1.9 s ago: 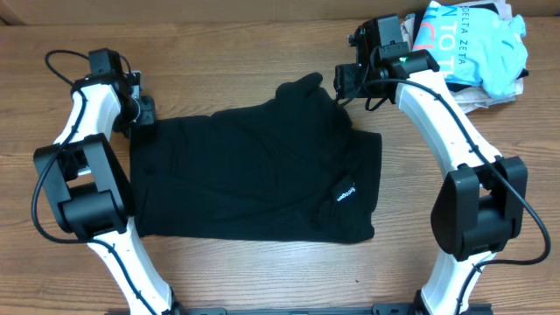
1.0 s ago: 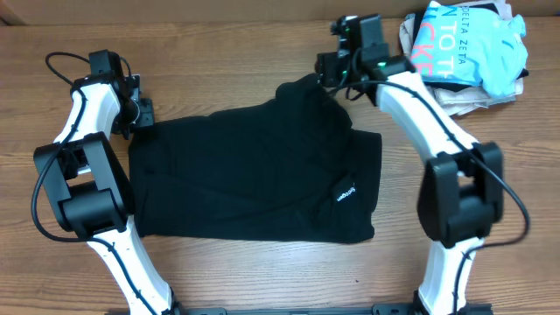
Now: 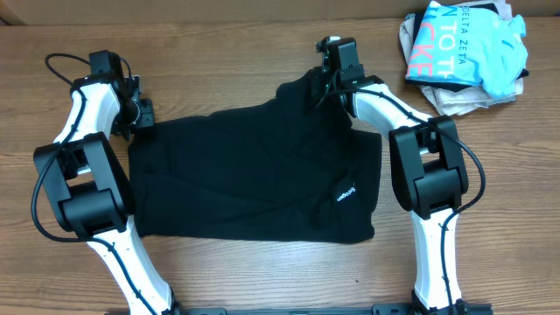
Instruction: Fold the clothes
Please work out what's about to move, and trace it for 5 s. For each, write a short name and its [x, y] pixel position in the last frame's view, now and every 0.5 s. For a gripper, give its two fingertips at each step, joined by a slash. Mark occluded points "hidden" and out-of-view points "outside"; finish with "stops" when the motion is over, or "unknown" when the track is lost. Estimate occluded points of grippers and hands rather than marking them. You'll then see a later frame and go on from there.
black t-shirt: [261, 171] [261, 171] [259, 173] [257, 182] [255, 192] [257, 195] stops
robot's left gripper: [145, 128]/[146, 128] [145, 135]/[145, 135] [138, 134]/[138, 134] [134, 141]/[135, 141] [130, 139]/[130, 139] [138, 157]/[138, 157] [130, 180]/[157, 178] [133, 169]/[156, 166] [116, 136]/[147, 130] [126, 179]/[161, 169] [124, 197]/[160, 188]
robot's right gripper: [316, 76]/[317, 76] [325, 69]/[325, 69] [344, 91]/[344, 91] [353, 116]/[353, 116] [355, 168]/[356, 168] [358, 176]/[358, 176] [356, 186]/[364, 187] [345, 185]/[373, 186] [341, 165]/[383, 165] [338, 161]/[382, 160] [338, 162]/[382, 160]

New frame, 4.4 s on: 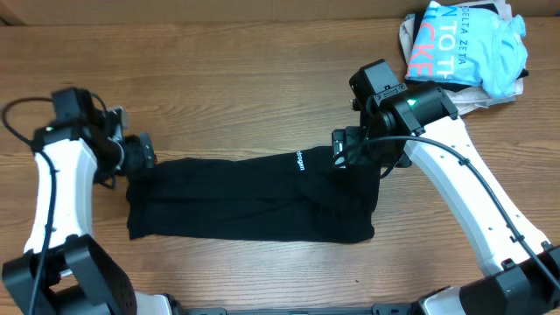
black t-shirt: [258, 197] [257, 197] [255, 197] [254, 197] [248, 193] [242, 189] [259, 190] stops
robot's left gripper: [122, 172]/[157, 161] [122, 191]/[158, 183] [128, 205]/[165, 197] [150, 199]/[154, 198] [131, 183]/[133, 183] [159, 159]/[161, 159] [220, 153]/[245, 163] [220, 160]/[260, 173] [205, 177]/[205, 177] [229, 183]/[229, 183] [267, 194]/[267, 194]
robot's right gripper: [338, 160]/[381, 160] [338, 162]/[382, 160] [338, 161]/[382, 159] [336, 157]/[380, 155] [334, 153]/[378, 151] [349, 145]/[392, 147] [352, 140]/[396, 143] [349, 141]/[393, 145] stops

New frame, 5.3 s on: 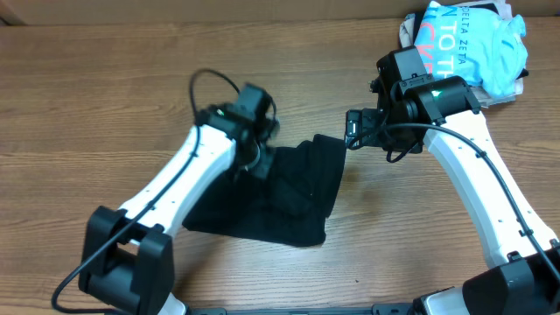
black t-shirt: [262, 190] [262, 190] [262, 190] [264, 191] [265, 193] [265, 193] [263, 192] [292, 187] [309, 182] [298, 179] [291, 177]
robot's left gripper: [257, 168]/[257, 168] [232, 165]/[232, 165] [236, 173]/[236, 173] [263, 151]/[263, 151] [280, 164]/[281, 164] [228, 113]/[241, 115] [225, 115]/[239, 116] [217, 117]/[233, 119] [193, 111]/[214, 113] [170, 110]/[194, 109] [170, 104]/[194, 104]
robot's right gripper: [347, 139]/[390, 143] [346, 137]/[389, 141] [346, 137]/[389, 141] [346, 135]/[389, 138] [333, 145]/[373, 150] [317, 185]/[351, 199] [306, 188]/[327, 202] [330, 186]/[331, 186] [371, 150]/[371, 150] [287, 168]/[292, 167] [267, 191]/[290, 184]

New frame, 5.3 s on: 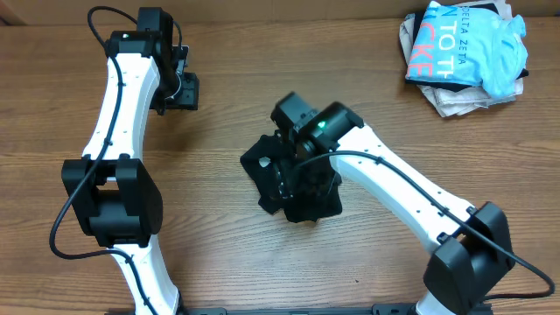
black t-shirt: [291, 177] [293, 176] [295, 180] [297, 188] [297, 192] [297, 192] [297, 192] [297, 192] [298, 190] [305, 178] [314, 158]
robot's right gripper: [285, 193]/[316, 186] [299, 214]/[330, 210] [316, 217]/[316, 217] [296, 246]/[320, 242] [291, 166]/[322, 164] [270, 179]/[298, 178] [266, 175]/[266, 175] [260, 195]/[272, 193] [300, 220]/[322, 217] [334, 200]/[359, 202] [373, 132]/[403, 146]

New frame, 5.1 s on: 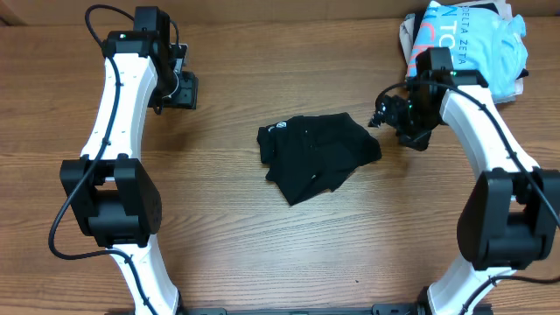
black t-shirt: [316, 154] [308, 151] [290, 138] [286, 127] [302, 132] [318, 136] [312, 139] [305, 132] [307, 126] [345, 128] [361, 130]
robot's right gripper: [367, 124]/[397, 142] [325, 153]/[350, 184] [302, 138]/[313, 152] [311, 107]/[313, 108] [335, 88]/[336, 89] [335, 125]/[341, 131] [313, 133]/[339, 162] [307, 125]/[323, 148] [313, 133]/[315, 135] [365, 127]/[369, 131] [357, 129]/[383, 156]

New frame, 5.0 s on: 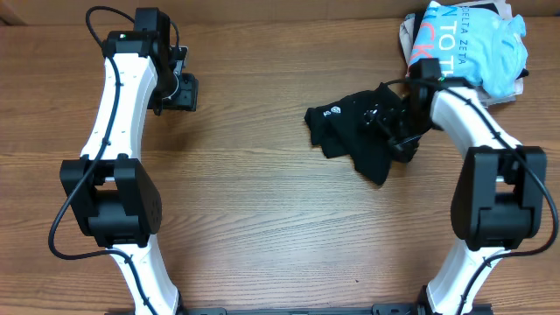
black t-shirt: [361, 130] [327, 121] [328, 112] [371, 76] [414, 39] [451, 16] [463, 40] [469, 45] [475, 51] stops
robot's left gripper: [168, 106]/[193, 107] [168, 107]/[193, 107] [168, 108]/[193, 108] [168, 107]/[193, 107] [168, 107]/[193, 107] [169, 105]/[193, 105] [172, 104]/[195, 104] [172, 101]/[196, 101] [172, 97]/[196, 97] [171, 95]/[198, 95] [164, 95]/[205, 95]
robot's right gripper: [357, 129]/[383, 156] [326, 126]/[339, 144] [337, 128]/[339, 131] [371, 111]/[374, 113] [398, 48]/[401, 49] outside [468, 56]/[474, 63] [481, 54]/[505, 81] [517, 4]/[553, 28] [478, 50]/[518, 67] [494, 30]/[539, 48]

